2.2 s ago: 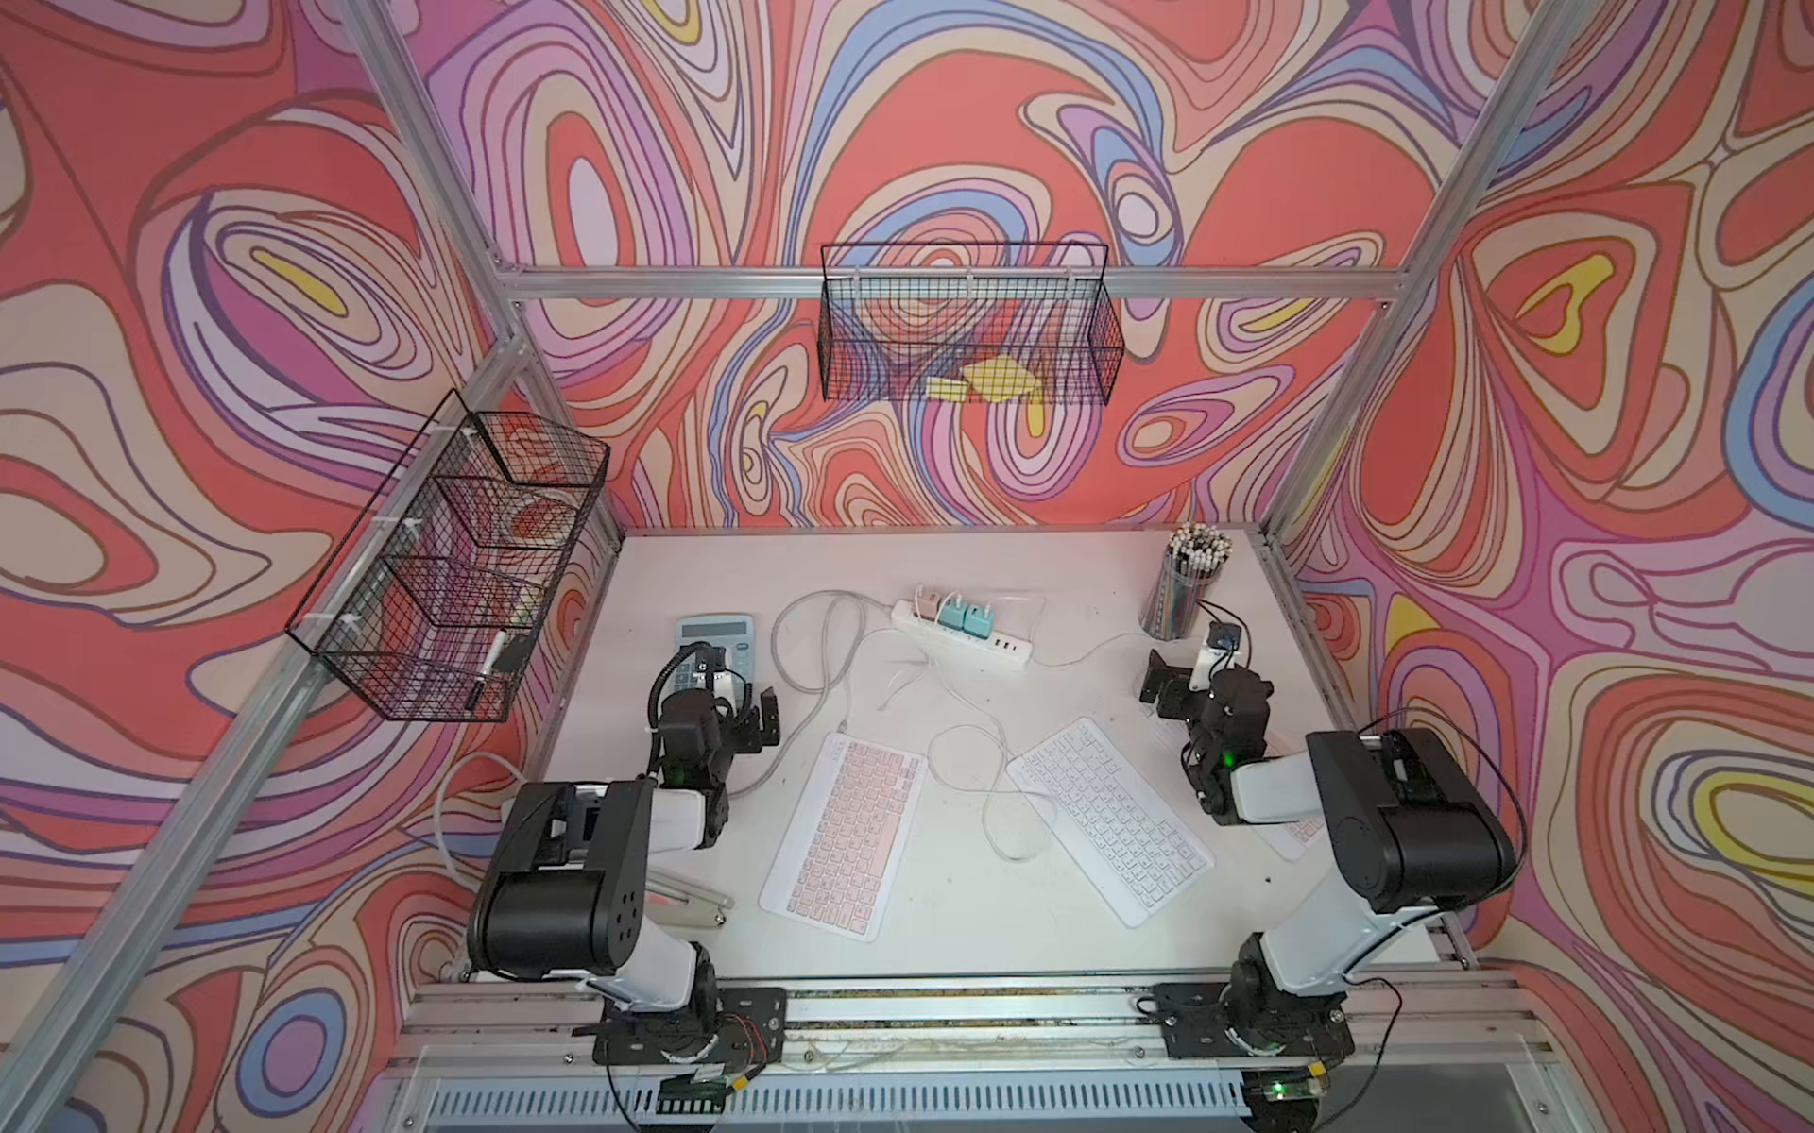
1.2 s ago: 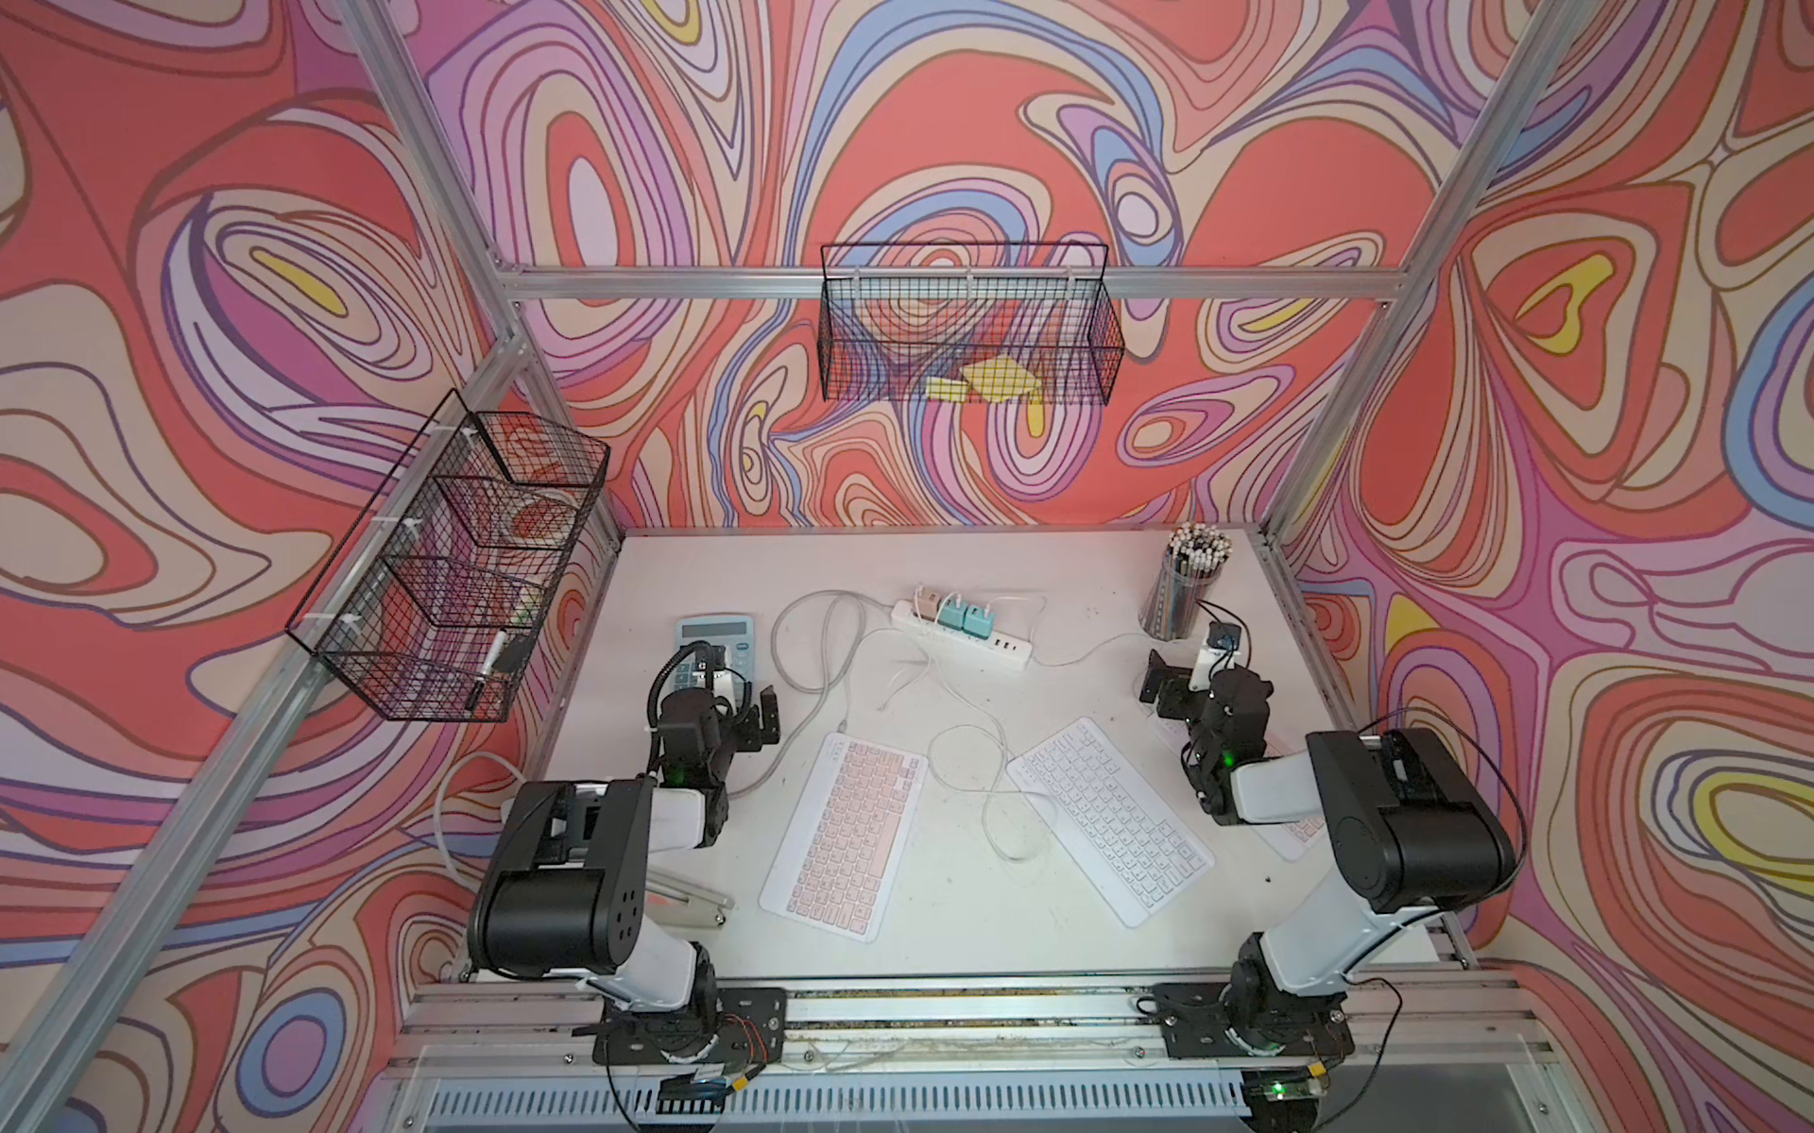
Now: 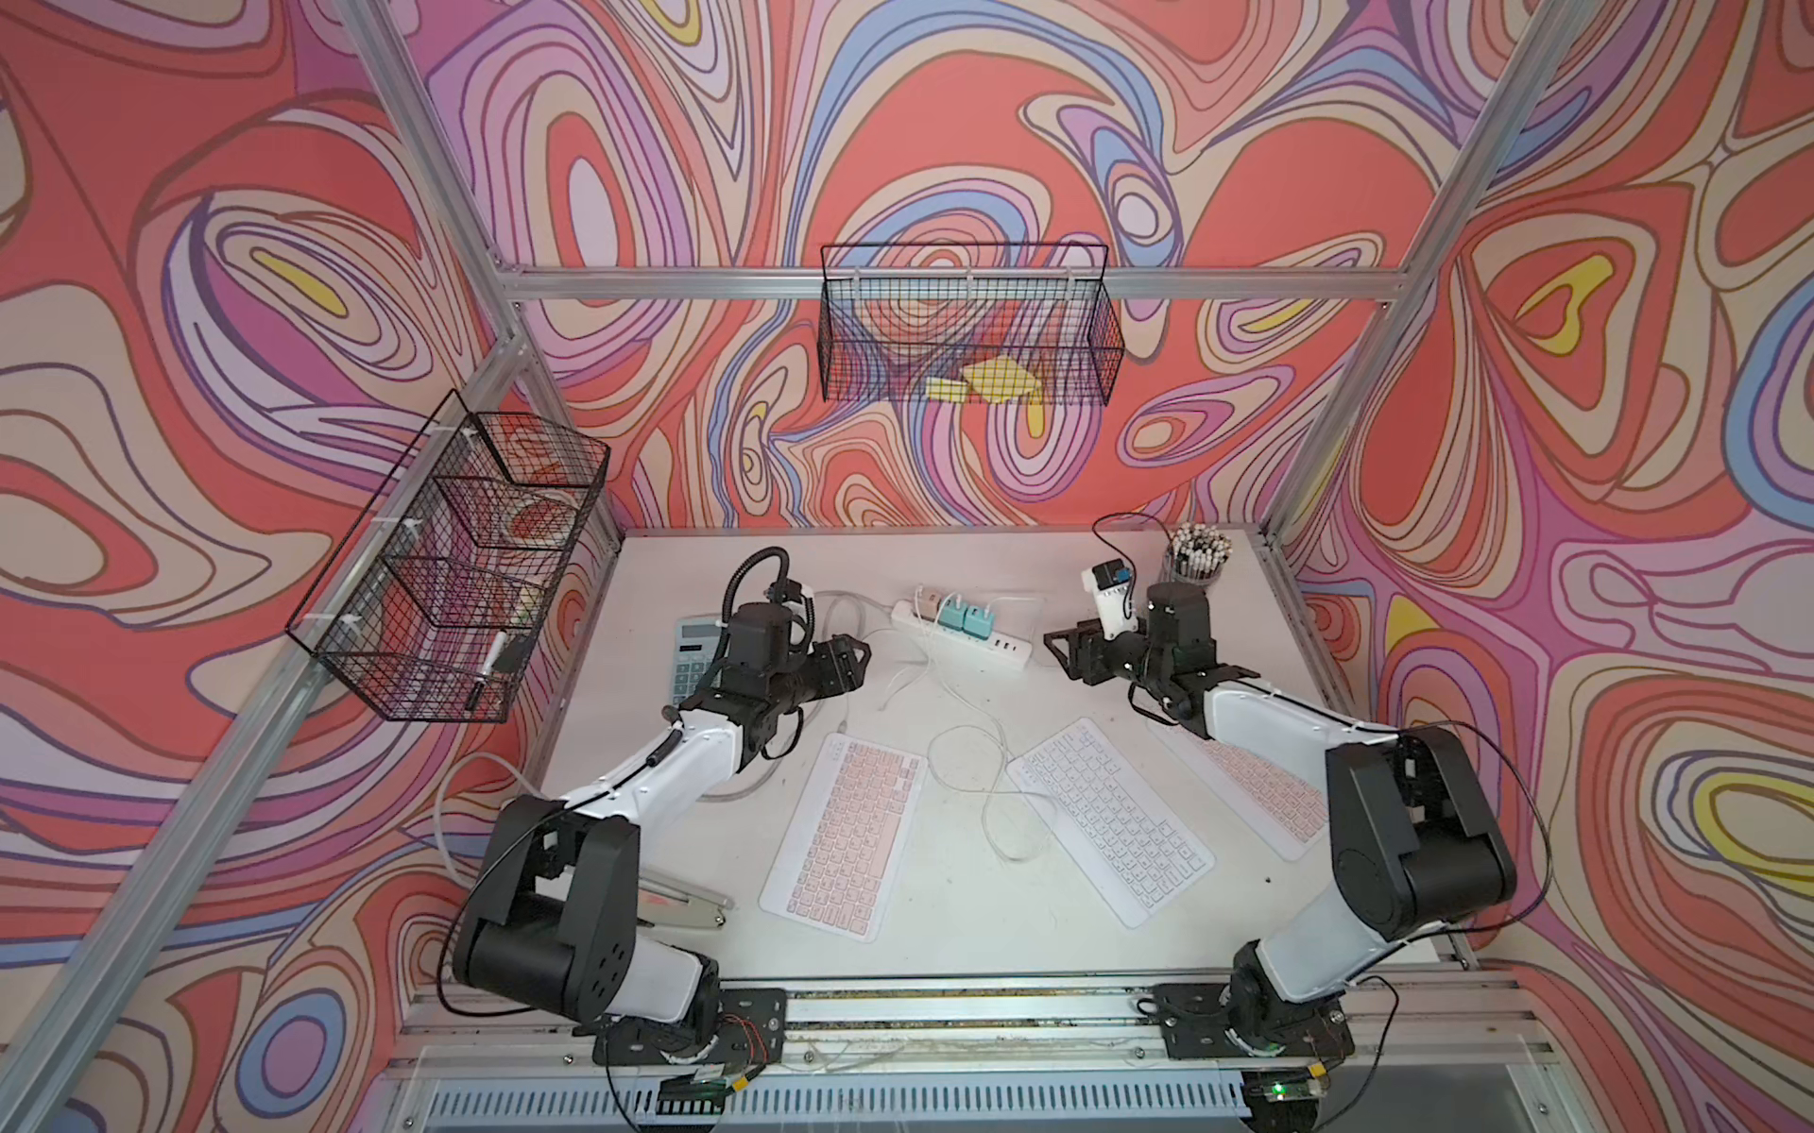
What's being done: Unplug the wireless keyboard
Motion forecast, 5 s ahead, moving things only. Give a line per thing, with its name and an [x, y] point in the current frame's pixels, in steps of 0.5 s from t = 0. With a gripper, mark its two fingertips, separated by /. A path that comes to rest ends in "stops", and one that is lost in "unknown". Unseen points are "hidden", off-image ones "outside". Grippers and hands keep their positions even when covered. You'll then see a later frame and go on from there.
robot's left gripper: [830, 658]/[868, 648] [866, 633]/[892, 618] [877, 629]/[901, 613] [889, 638]/[910, 620] [894, 649]/[914, 629] [901, 629]/[916, 603] [915, 615]/[927, 589] [921, 616]/[934, 591] stops
robot's right gripper: [1046, 639]/[1077, 628] [987, 646]/[1004, 634] [977, 628]/[994, 615] [972, 631]/[985, 621] [962, 635]/[972, 627] [958, 636]/[969, 627] stops

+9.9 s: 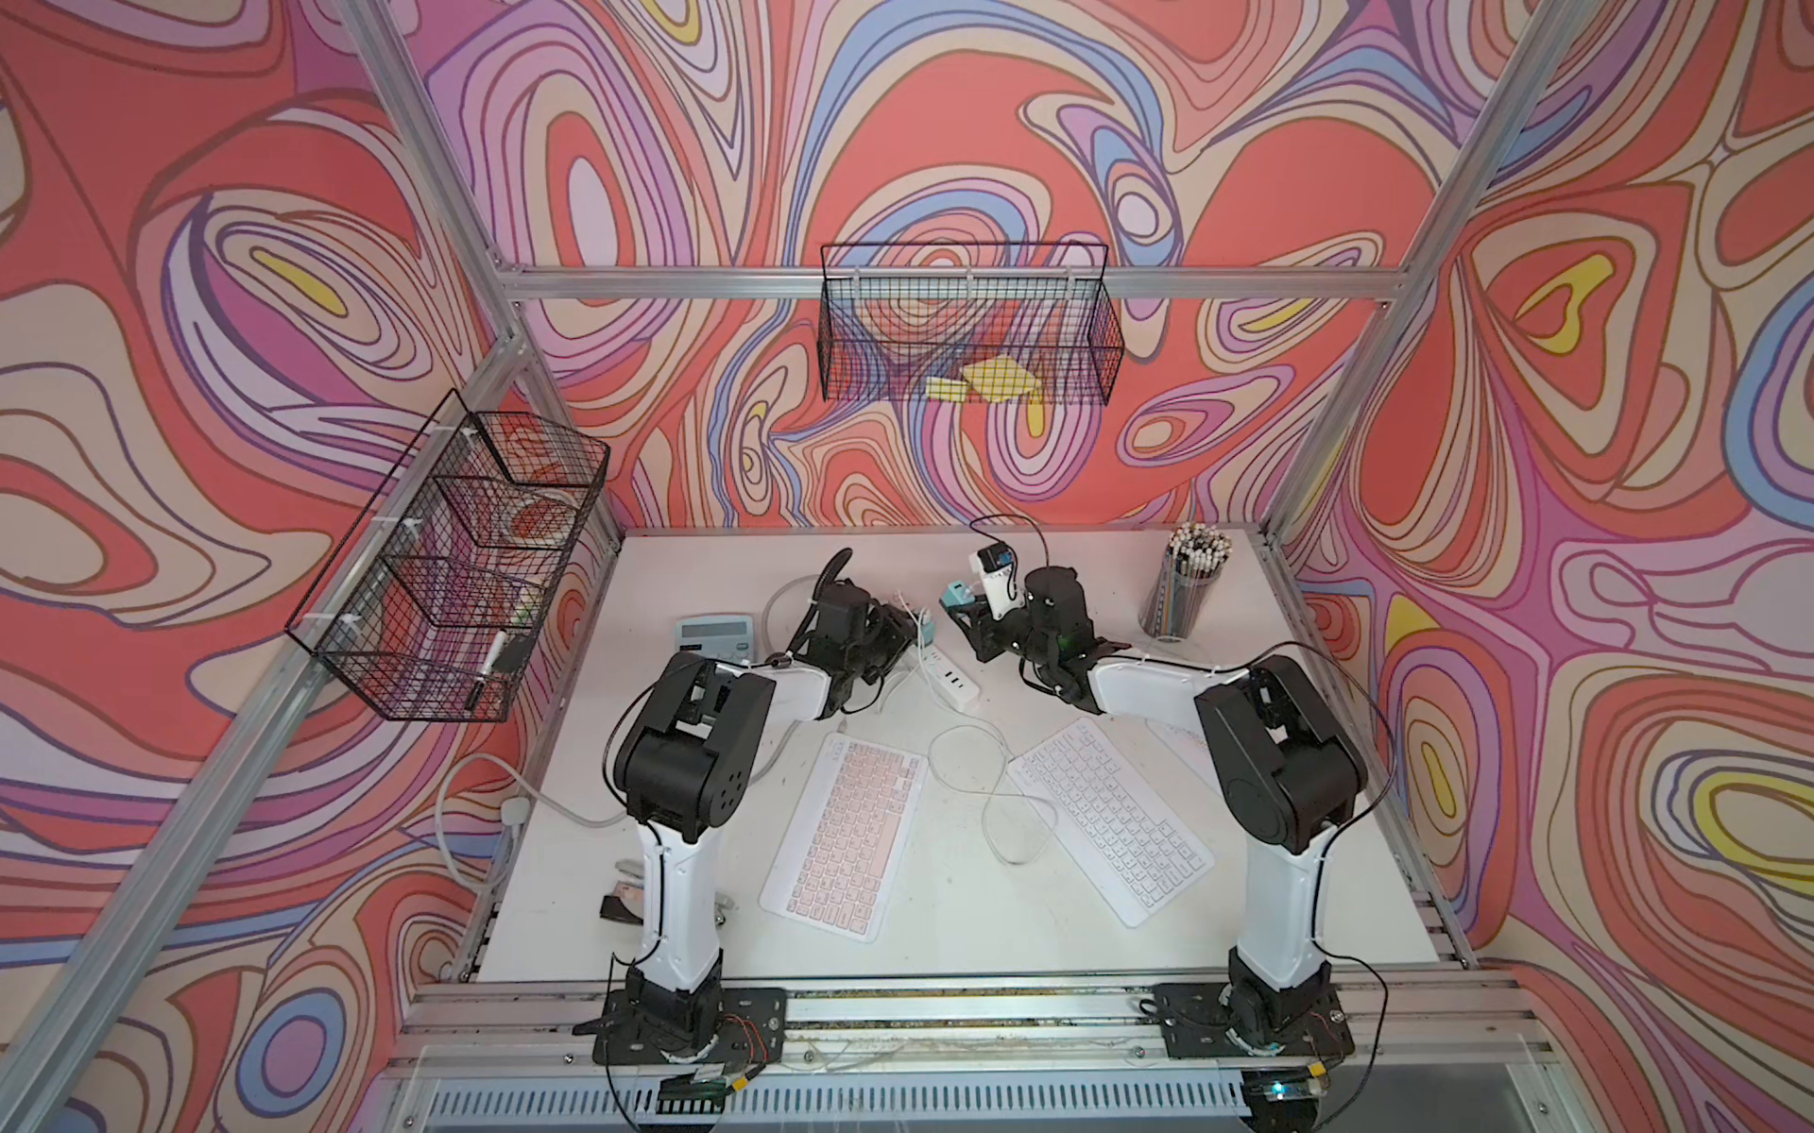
teal charger block: [958, 600] [986, 603] [992, 626] [993, 624] [995, 621] [990, 624] [986, 626] [983, 627] [976, 635] stops
robot's left gripper: [905, 646]/[920, 627] [901, 652]/[923, 629] [875, 606]/[902, 584] [943, 622]/[959, 607] [972, 617]/[984, 609] [980, 613]/[990, 609] [993, 626]/[1002, 624] [994, 627]/[999, 627] [972, 639]/[984, 642] stops
robot's right gripper: [952, 609]/[965, 603] [984, 613]/[995, 607] [990, 638]/[998, 632] [995, 646]/[1001, 638] [995, 635]/[998, 628] [990, 636]/[991, 630] [990, 638]/[989, 632] [991, 643]/[989, 639] [992, 626]/[997, 621] [992, 621]/[1002, 628] [989, 629]/[996, 637]

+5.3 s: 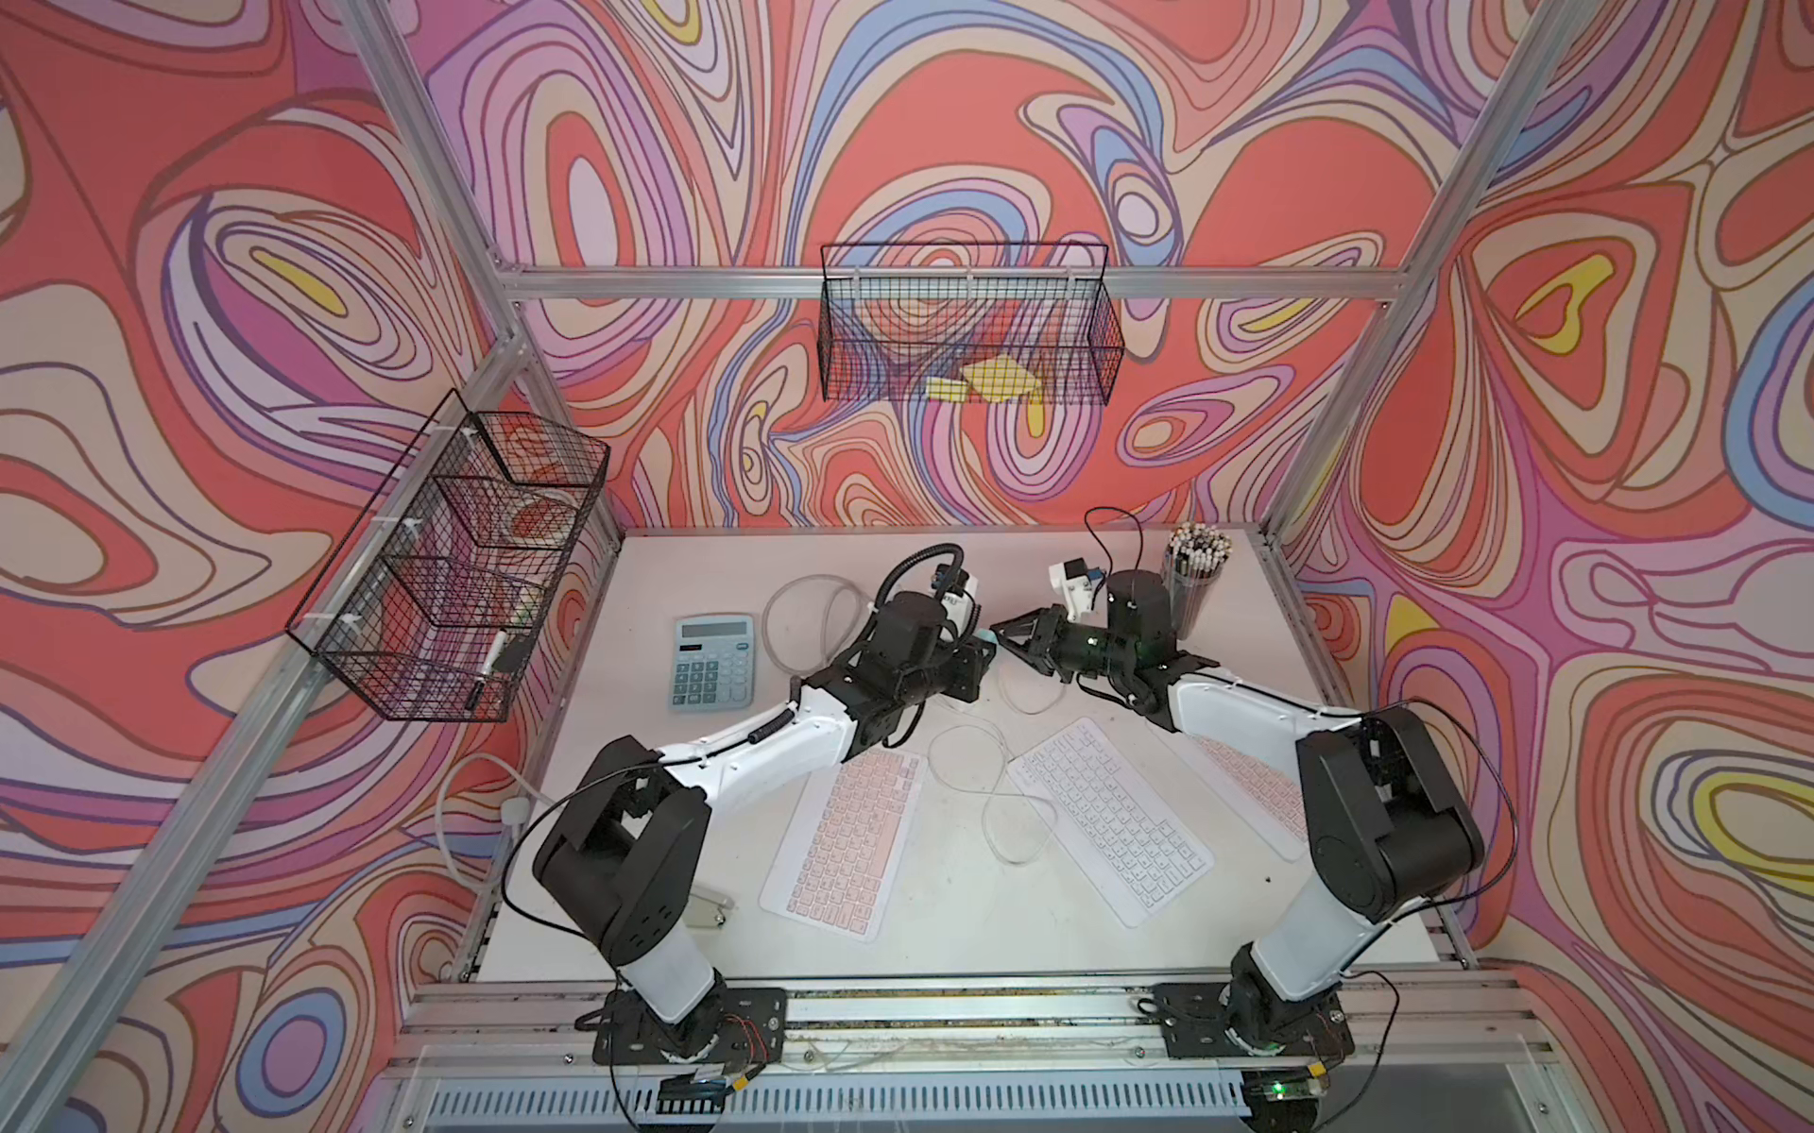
teal charger block: [984, 646] [984, 646] [984, 653] [981, 648] hidden hidden [1020, 663] stops
robot's left gripper: [978, 643]/[994, 648] [978, 644]/[995, 649] [977, 650]/[994, 655] [975, 644]/[992, 649] [1004, 626]/[1020, 629] [1020, 633]/[1037, 633] [1016, 655]/[1032, 652] [1023, 665]/[1038, 660] [1007, 669]/[1037, 661] [1000, 655]/[1034, 650] [989, 678]/[1021, 678]
robot's right gripper: [990, 631]/[994, 636] [989, 629]/[990, 631] [996, 634]/[997, 636] [1071, 588]/[1072, 590] [1075, 593]/[1077, 594] [1080, 625]/[1082, 626] [1086, 643]/[1089, 644] [1093, 653]/[1100, 655] [1100, 636]/[1115, 639] [1113, 663]/[1125, 662] [1130, 695]/[1142, 691]

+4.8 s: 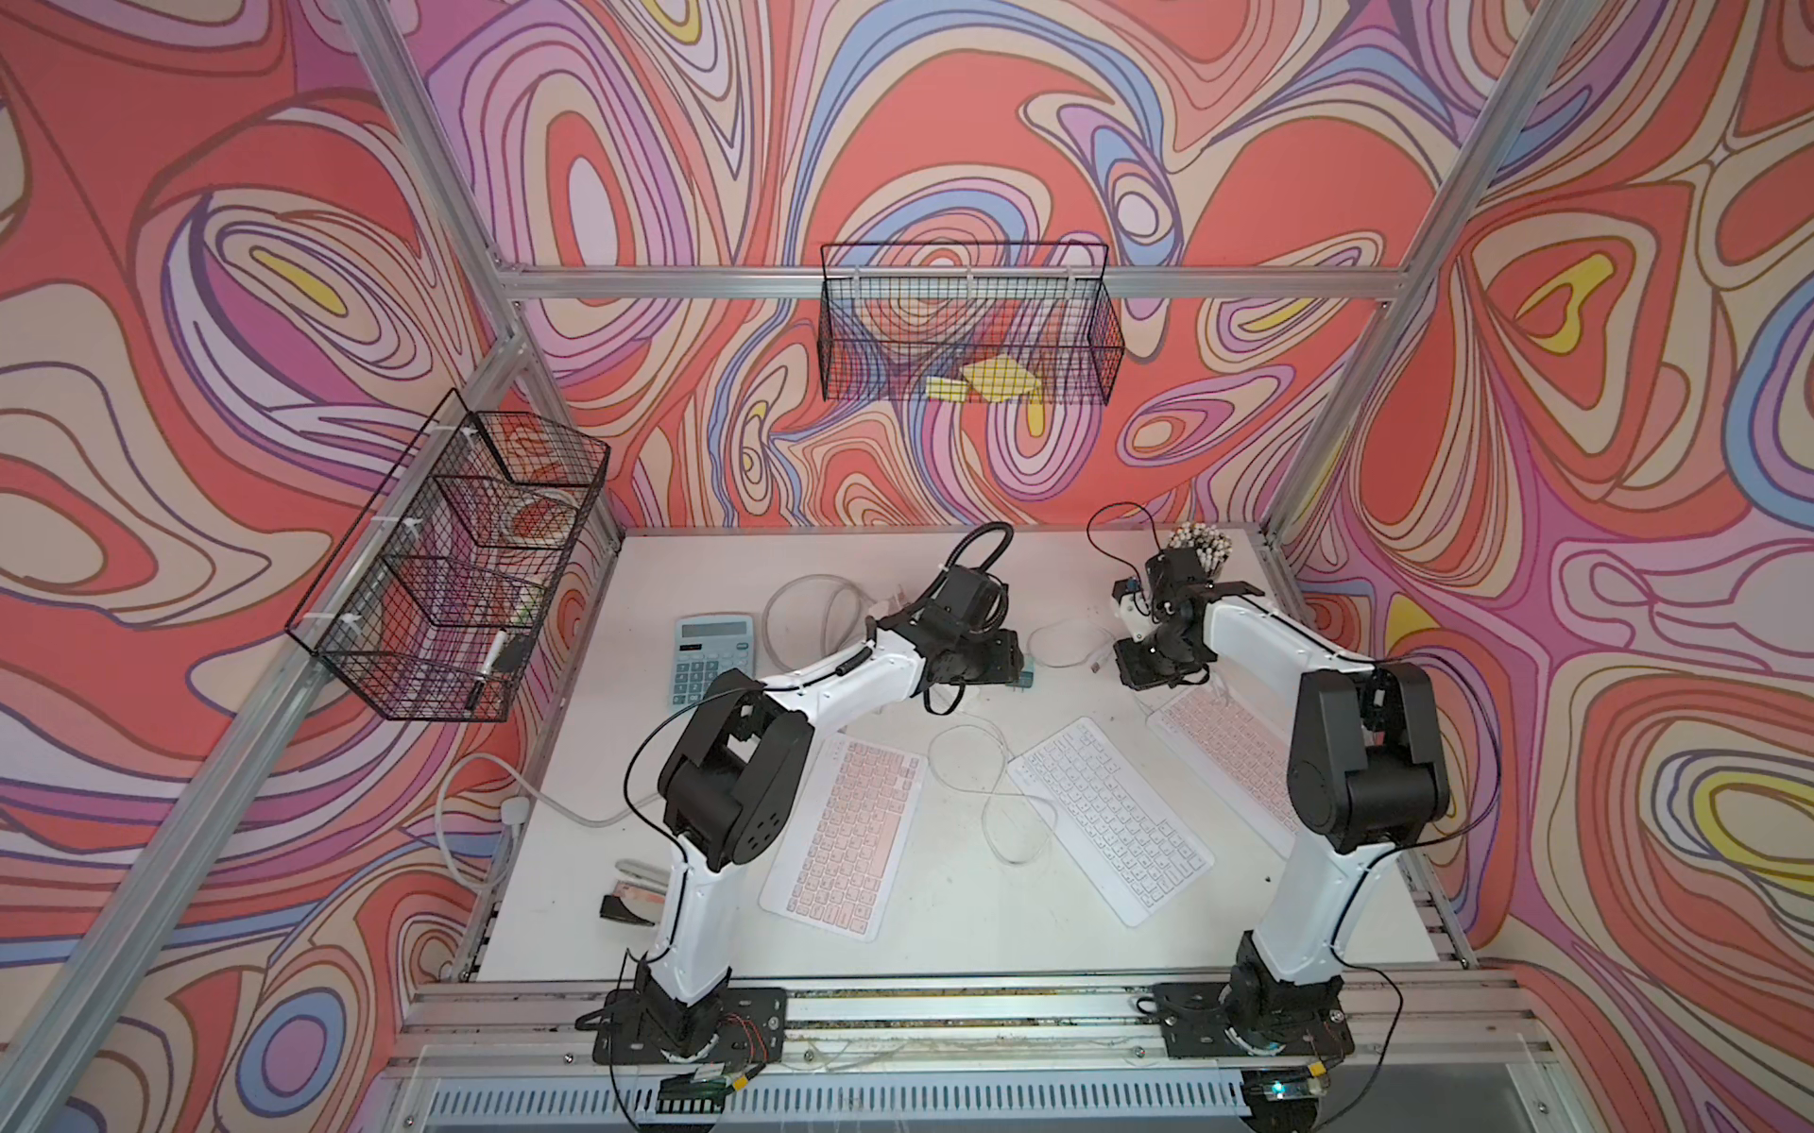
pink keyboard: [1247, 762] [1245, 762] [1243, 762] [1238, 764] [1226, 770] [1213, 776] stops
robot's left gripper: [989, 663]/[1023, 661] [988, 687]/[1020, 688] [995, 684]/[1025, 685] [995, 684]/[1025, 685] [999, 686]/[1028, 688] [1048, 699]/[1071, 715] [1159, 732]/[1175, 762] [1186, 766]/[1201, 794] [1174, 776]/[1189, 801] [1179, 783]/[1193, 806] [1187, 796]/[1199, 821]
robot's right gripper: [1123, 681]/[1135, 678] [1134, 709]/[1146, 704] [1137, 711]/[1146, 707] [1143, 716]/[1152, 712] [1144, 712]/[1149, 710] [1135, 698]/[1140, 697] [1131, 697]/[1136, 696] [1119, 691]/[1124, 690] stops

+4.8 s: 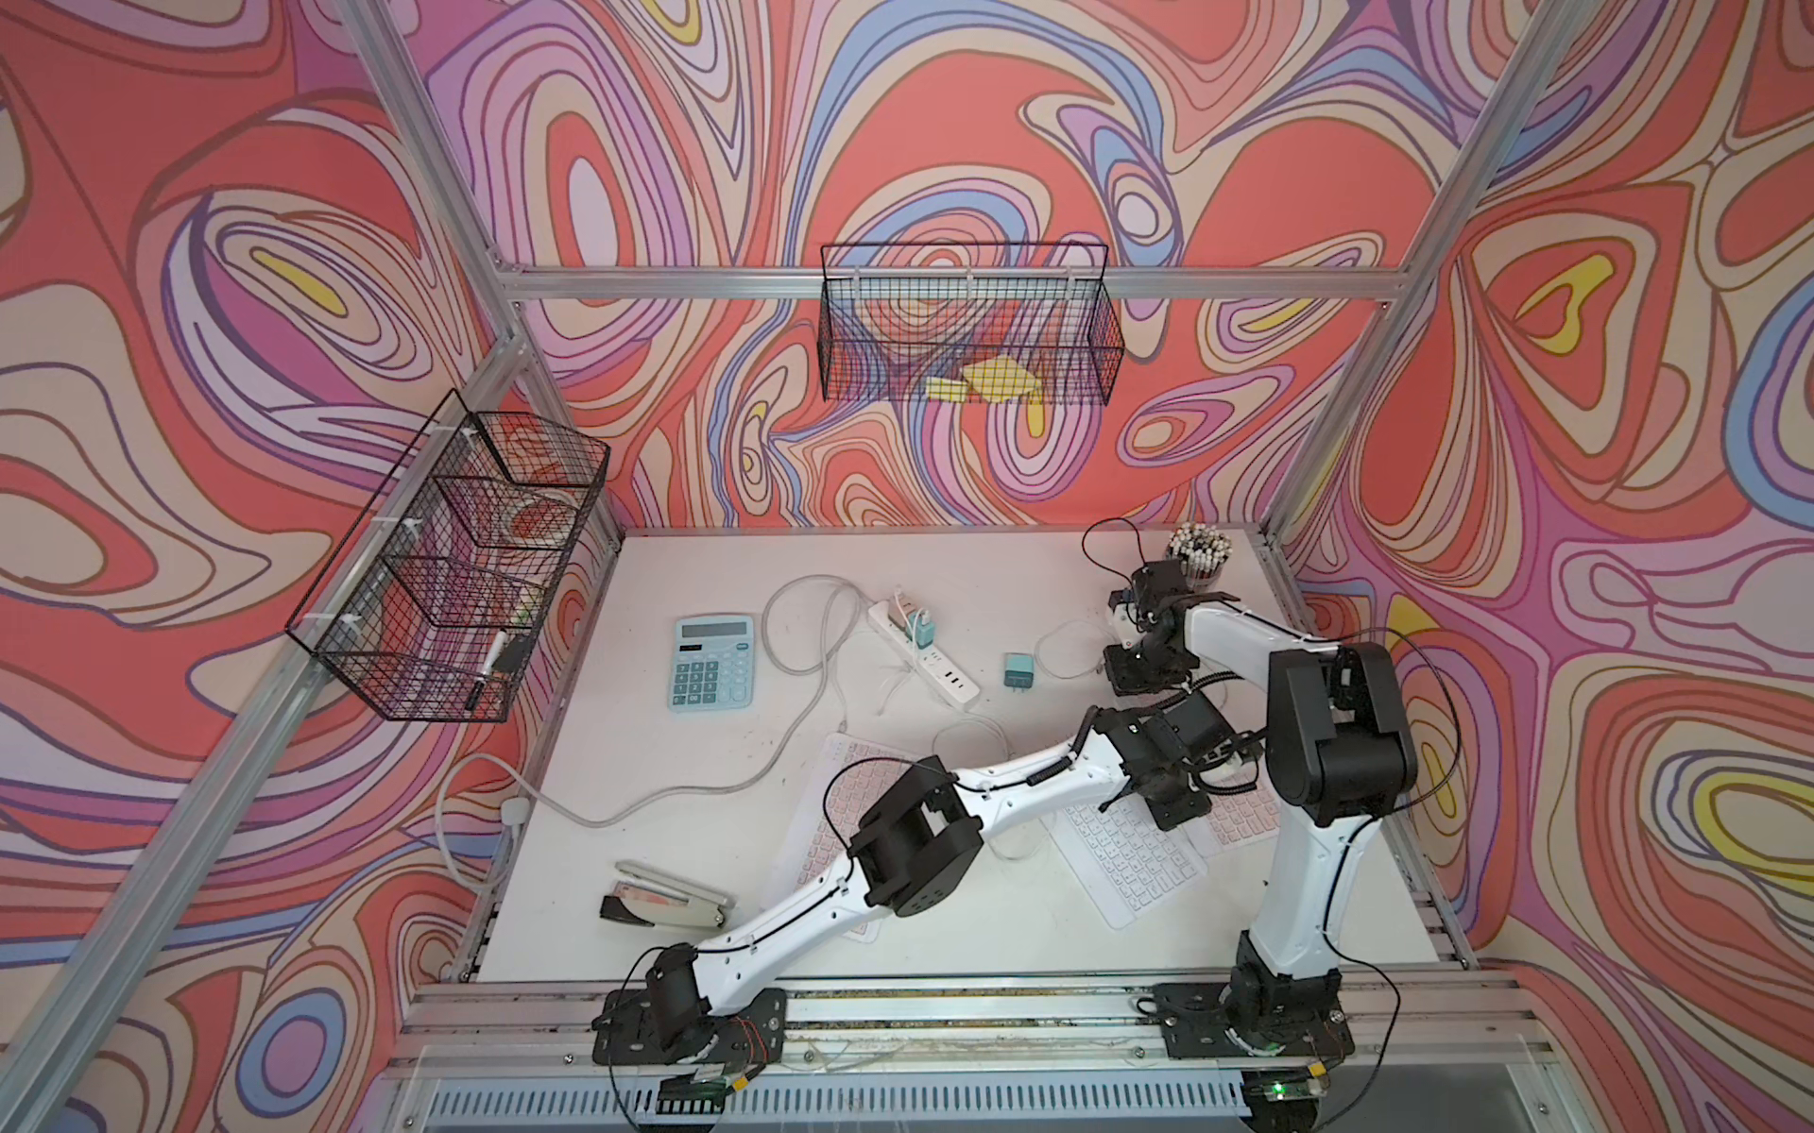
robot's left gripper: [1183, 790]/[1196, 814] [1193, 793]/[1206, 821] [1204, 790]/[1218, 820] [1202, 788]/[1215, 816] [1202, 788]/[1215, 815] [1199, 786]/[1213, 812] [1183, 778]/[1198, 803] [1126, 768]/[1143, 794] [1011, 703]/[1032, 721] [942, 685]/[966, 694] [887, 677]/[910, 677]
robot's right gripper: [1115, 689]/[1120, 688] [1115, 689]/[1120, 688] [1115, 689]/[1119, 688] [1105, 686]/[1110, 685] [1097, 671]/[1102, 670] [1096, 673]/[1112, 668] [1102, 677]/[1119, 673] [1124, 648]/[1143, 647] [1113, 651]/[1132, 651] [1095, 648]/[1113, 649] [1011, 659]/[1025, 655]

